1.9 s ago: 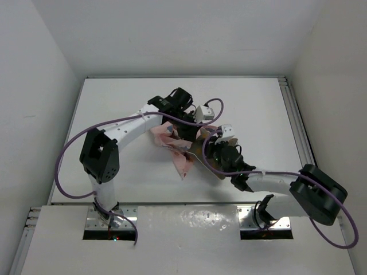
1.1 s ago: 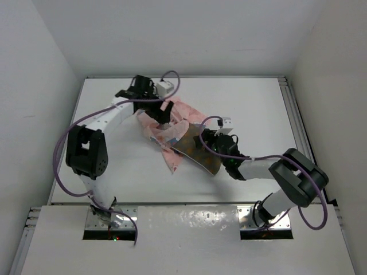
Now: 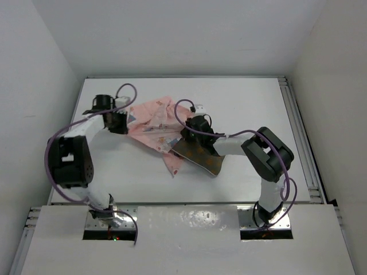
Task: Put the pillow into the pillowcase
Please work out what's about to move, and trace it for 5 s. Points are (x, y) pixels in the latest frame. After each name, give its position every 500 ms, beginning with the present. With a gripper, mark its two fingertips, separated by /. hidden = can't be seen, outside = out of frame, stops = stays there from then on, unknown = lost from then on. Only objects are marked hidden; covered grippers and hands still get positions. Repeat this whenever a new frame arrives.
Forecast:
pink patterned pillowcase: (161, 127) (160, 128) (161, 128) (161, 128) (163, 127) (167, 123) (172, 119) (169, 124) (168, 125) (167, 121) (162, 116)
grey pillow with orange dots: (200, 150) (200, 150) (200, 151) (200, 151) (197, 148) (194, 145) (190, 141) (186, 140) stops
robot's left gripper: (128, 132)/(129, 132) (118, 145)/(123, 147) (168, 136)/(175, 147) (175, 139)/(177, 142) (177, 134)/(178, 135) (179, 129)/(179, 130) (185, 133)/(185, 134) (171, 119)/(172, 121) (182, 128)/(182, 130) (154, 128)/(161, 135) (146, 144)/(159, 151)
robot's right gripper: (183, 132)/(183, 132) (173, 136)/(186, 134) (199, 136)/(217, 130) (201, 154)/(218, 146) (193, 145)/(194, 145) (187, 145)/(188, 145) (192, 133)/(193, 133) (192, 129)/(193, 129) (184, 128)/(186, 128) (177, 134)/(193, 131) (179, 141)/(196, 133)

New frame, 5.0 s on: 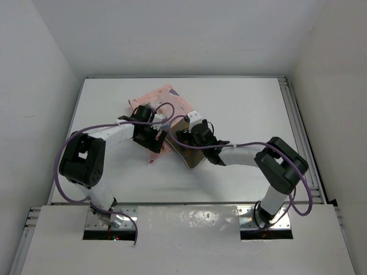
pink patterned pillowcase: (162, 116) (157, 113) (156, 113) (158, 117) (150, 119) (150, 121) (150, 121) (165, 111) (168, 112) (167, 109) (163, 101)
grey pillow with orange dots: (187, 142) (182, 138) (185, 136) (184, 135) (180, 140) (175, 150) (175, 150) (173, 124) (167, 99) (162, 81) (159, 71)
robot's left gripper: (147, 145)/(160, 152) (157, 148)/(158, 148) (165, 149)/(166, 149) (176, 151)/(176, 152) (166, 155)/(166, 156) (158, 159)/(158, 160) (157, 159)/(157, 160) (146, 115)/(146, 116) (136, 87)/(137, 88) (133, 74)/(134, 75) (126, 56)/(127, 57)
robot's right gripper: (179, 141)/(196, 133) (177, 133)/(178, 133) (180, 127)/(182, 127) (181, 126)/(183, 126) (167, 124)/(185, 123) (193, 131)/(204, 130) (194, 134)/(195, 134) (198, 120)/(198, 120) (209, 94)/(210, 94) (207, 93)/(208, 93) (205, 80)/(205, 79)

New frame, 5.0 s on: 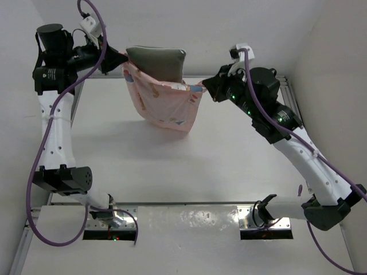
pink patterned pillowcase: (163, 101) (161, 94) (148, 98) (110, 95) (132, 102) (131, 114) (139, 117) (145, 117) (155, 118) stops
grey pillow with orange dots: (159, 71) (156, 66) (149, 82) (121, 90) (142, 93) (140, 95) (148, 100) (155, 101) (159, 95) (162, 102) (162, 104)
robot's left gripper: (126, 56)/(127, 57) (113, 43)/(114, 44) (105, 41)/(106, 41) (105, 54)/(106, 54) (118, 55)/(119, 55) (131, 61)/(132, 61) (140, 67)/(141, 67) (148, 70)/(149, 70) (152, 69)/(153, 70) stops
robot's right gripper: (205, 80)/(205, 79) (206, 60)/(206, 60) (206, 51)/(207, 51) (221, 34)/(222, 34) (171, 125)/(185, 108) (164, 109)/(182, 95) (151, 100)/(169, 87) (156, 81)/(167, 76) (183, 82)/(184, 82) (178, 108)/(191, 105) (198, 113)/(207, 116)

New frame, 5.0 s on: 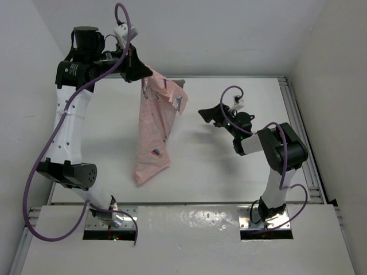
pink patterned pillowcase: (157, 120) (159, 123) (159, 125) (155, 123) (149, 112) (138, 99) (131, 101) (133, 103) (135, 106) (133, 107) (132, 107)
grey pillow with orange dots: (162, 104) (163, 103) (161, 102) (156, 100) (153, 92) (152, 90) (147, 95) (142, 90) (140, 89) (141, 90) (138, 88)
robot's left gripper: (153, 72)/(154, 72) (155, 73)/(156, 74) (157, 74)/(158, 75) (156, 73)/(157, 74) (140, 57)/(141, 58) (129, 44)/(130, 45) (119, 46)/(120, 46) (119, 48)/(121, 48) (121, 50)/(122, 50) stops
robot's right gripper: (198, 111)/(208, 114) (182, 100)/(187, 101) (173, 100)/(178, 102) (166, 101)/(170, 102) (171, 110)/(177, 110) (175, 117)/(193, 106) (169, 121)/(184, 107) (161, 124)/(173, 110) (153, 104)/(169, 89) (151, 108)/(163, 90) (149, 96)/(158, 87)

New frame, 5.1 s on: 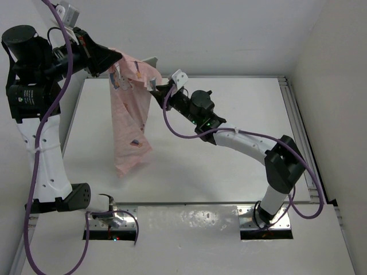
pink patterned pillowcase: (131, 107) (139, 101) (147, 93) (146, 93) (151, 95) (161, 101) (163, 97) (162, 96) (159, 98) (155, 100) (152, 109)
grey pillow with orange dots: (137, 88) (143, 87) (153, 89) (156, 92) (162, 91) (170, 95) (173, 92) (174, 91) (170, 92) (167, 93) (161, 97)
robot's left gripper: (120, 53)/(121, 53) (119, 53)/(121, 54) (122, 44)/(123, 44) (138, 48)/(139, 48) (144, 46)/(145, 46) (149, 54)/(150, 54) stops
robot's right gripper: (152, 90)/(156, 86) (167, 65)/(168, 65) (193, 42)/(194, 41) (215, 33)/(215, 33) (183, 117)/(195, 108) (193, 96)/(200, 90) (190, 93)/(194, 91) (191, 89)/(195, 87) (188, 90)/(192, 88) (187, 92)/(190, 90) (176, 92)/(177, 91)

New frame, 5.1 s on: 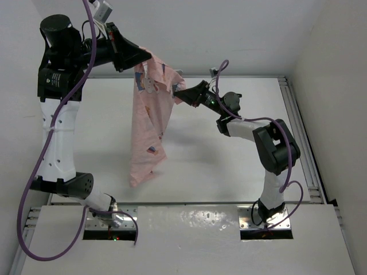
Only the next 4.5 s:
pink patterned pillowcase: (152, 110) (162, 95) (182, 79) (186, 92) (186, 87) (186, 99) (187, 88) (185, 99) (184, 138) (184, 144)
grey pillow with orange dots: (160, 97) (169, 93) (186, 84) (189, 103) (189, 97) (189, 113) (193, 96) (193, 90) (190, 125) (190, 131)
robot's left gripper: (151, 54)/(151, 54) (132, 44)/(133, 44) (131, 39)/(132, 39) (134, 41)/(135, 41) (129, 36)/(130, 37) (125, 35)/(126, 36) (135, 41)/(136, 41) (141, 113)/(142, 113) (130, 161)/(131, 161) (113, 157)/(121, 164)
robot's right gripper: (175, 92)/(175, 92) (200, 62)/(200, 62) (227, 30)/(227, 30) (226, 36)/(226, 36) (230, 41)/(231, 41) (238, 47)/(239, 47) (215, 48)/(215, 48) (209, 122)/(209, 122) (203, 177)/(204, 177) (205, 194)/(205, 194)

